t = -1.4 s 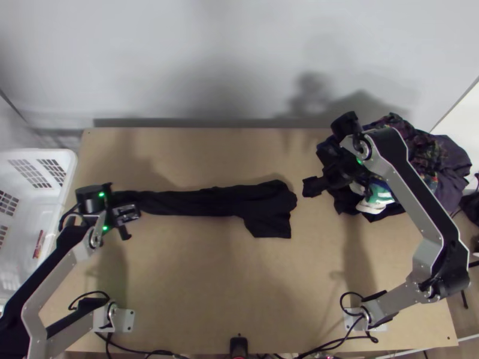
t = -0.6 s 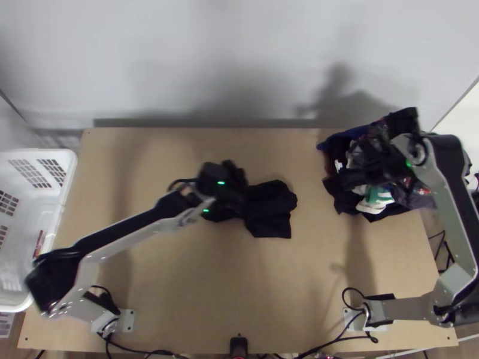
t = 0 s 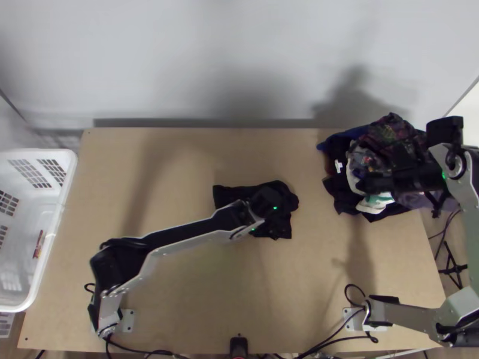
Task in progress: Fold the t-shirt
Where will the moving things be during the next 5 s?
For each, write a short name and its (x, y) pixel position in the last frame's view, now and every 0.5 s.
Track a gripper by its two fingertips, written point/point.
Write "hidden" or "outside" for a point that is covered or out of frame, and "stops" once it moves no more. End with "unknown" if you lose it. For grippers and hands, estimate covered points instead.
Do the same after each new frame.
robot's left gripper: (281, 207)/(279, 209) (289, 187)/(272, 204) (252, 158)/(240, 184) (175, 139)/(190, 168) (190, 169)/(203, 195) (171, 177)/(187, 199) (132, 178)/(154, 197) (123, 182)/(146, 198) (118, 184)/(142, 200) (114, 182)/(139, 197) (115, 187)/(140, 202)
robot's right gripper: (353, 187)/(377, 185) (356, 190)/(380, 188) (351, 195)/(375, 192) (319, 206)/(341, 195) (277, 212)/(288, 202) (253, 228)/(263, 211) (245, 240)/(250, 215) (239, 241)/(241, 215) (237, 232)/(238, 207) (238, 218)/(239, 194) (240, 218)/(240, 195)

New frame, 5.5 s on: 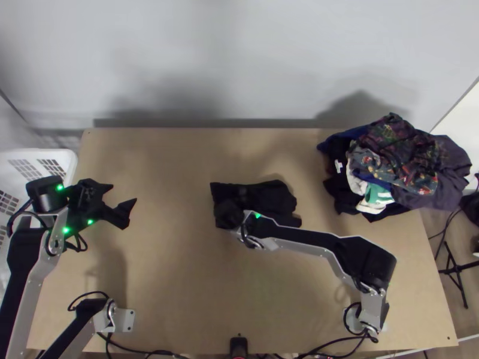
black t-shirt: (254, 205) (285, 168) (315, 131) (346, 93) (369, 111) (393, 129) (416, 147) (420, 148) stops
robot's left gripper: (113, 187)/(138, 201) (113, 183)/(137, 197) (114, 183)/(138, 197) (111, 180)/(135, 193) (112, 184)/(136, 197) (113, 187)/(137, 200) (115, 188)/(139, 201) (114, 187)/(138, 200) (113, 187)/(137, 201) (109, 190)/(135, 202) (94, 194)/(126, 204)
robot's right gripper: (236, 201)/(236, 197) (242, 162)/(243, 160) (289, 95)/(291, 94) (359, 66)/(361, 66) (412, 68)/(415, 69) (442, 116)/(444, 117) (429, 157)/(429, 158) (438, 151)/(439, 164) (467, 129)/(469, 150) (468, 141)/outside (423, 175)/(470, 182)

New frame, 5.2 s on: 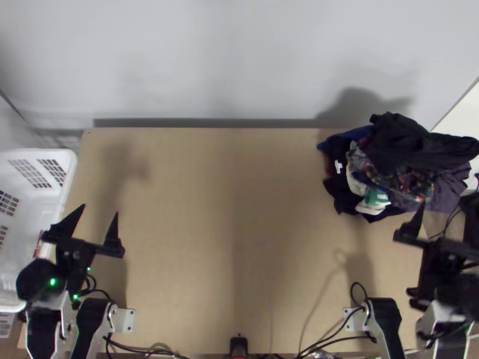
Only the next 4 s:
robot's left gripper: (87, 203)/(121, 212) (91, 208)/(124, 216) (112, 215)/(140, 226) (118, 220)/(144, 232) stops
robot's right gripper: (420, 198)/(468, 206) (406, 209)/(448, 219) (373, 212)/(410, 215) (360, 218)/(394, 217) (355, 219)/(389, 217) stops

